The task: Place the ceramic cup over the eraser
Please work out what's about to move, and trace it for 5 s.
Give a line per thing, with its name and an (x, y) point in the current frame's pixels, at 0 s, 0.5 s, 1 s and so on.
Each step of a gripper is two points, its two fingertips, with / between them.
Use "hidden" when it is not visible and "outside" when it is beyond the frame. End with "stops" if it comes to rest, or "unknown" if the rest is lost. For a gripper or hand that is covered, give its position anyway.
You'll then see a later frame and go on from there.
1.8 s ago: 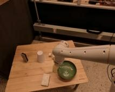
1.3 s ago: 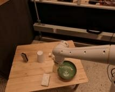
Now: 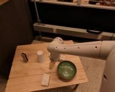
robot's right gripper: (50, 68)/(57, 58) (50, 66)/(56, 56) (49, 65)/(55, 54) (48, 64)/(53, 53) (47, 63)/(52, 52) (44, 60)/(49, 51) (44, 60)/(49, 51) (43, 60)/(47, 50) (42, 61)/(46, 51) (42, 60)/(46, 51) (42, 59)/(46, 52)

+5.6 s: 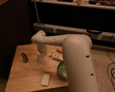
robot's right gripper: (44, 56)/(45, 54) (42, 59)/(45, 51) (42, 59)/(46, 49) (43, 57)/(47, 48) (44, 57)/(47, 47) (44, 59)/(44, 48) (45, 58)/(45, 47) (46, 57)/(47, 47) (44, 58)/(44, 48) (43, 57)/(43, 49) (42, 54)/(42, 52)

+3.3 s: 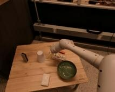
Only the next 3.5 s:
robot's right gripper: (46, 57)/(47, 47) (45, 57)/(45, 47) (43, 58)/(43, 48) (43, 56)/(43, 50) (42, 52)/(42, 51) (44, 55)/(44, 48) (43, 57)/(44, 47) (43, 58)/(42, 49)

